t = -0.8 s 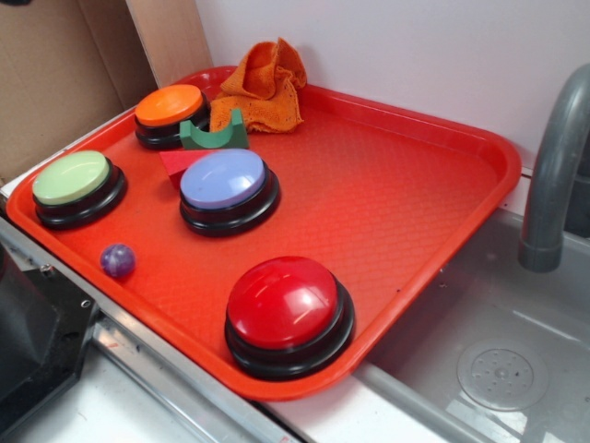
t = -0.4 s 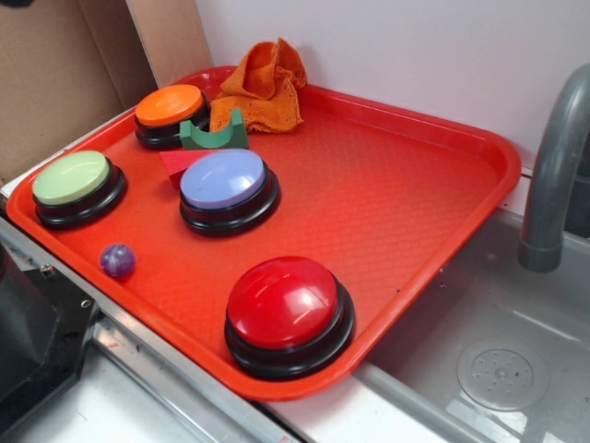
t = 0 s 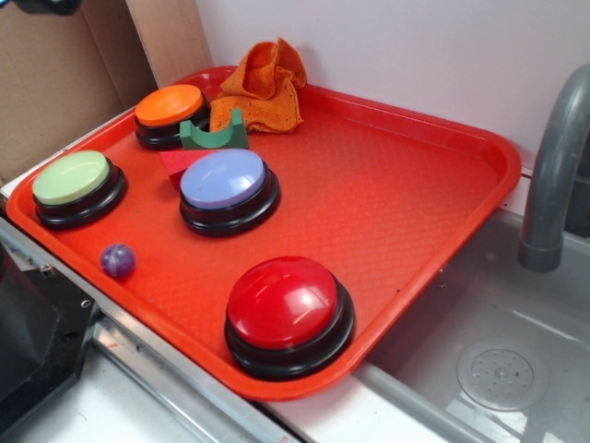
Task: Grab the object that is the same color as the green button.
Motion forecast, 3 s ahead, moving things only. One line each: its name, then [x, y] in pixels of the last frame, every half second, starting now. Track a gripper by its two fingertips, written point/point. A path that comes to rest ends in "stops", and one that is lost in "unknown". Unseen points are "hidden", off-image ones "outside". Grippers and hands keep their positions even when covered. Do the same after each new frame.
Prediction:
green arch block: [215, 136] [215, 136] [215, 136] [215, 136] [224, 135] [228, 135] [219, 131]
robot's right gripper: [4, 4]/[63, 9] [50, 40]/[121, 27] [106, 93]/[170, 70] [151, 127]/[210, 105] [180, 144]/[231, 123] [190, 147]/[220, 134] [188, 144]/[214, 133]

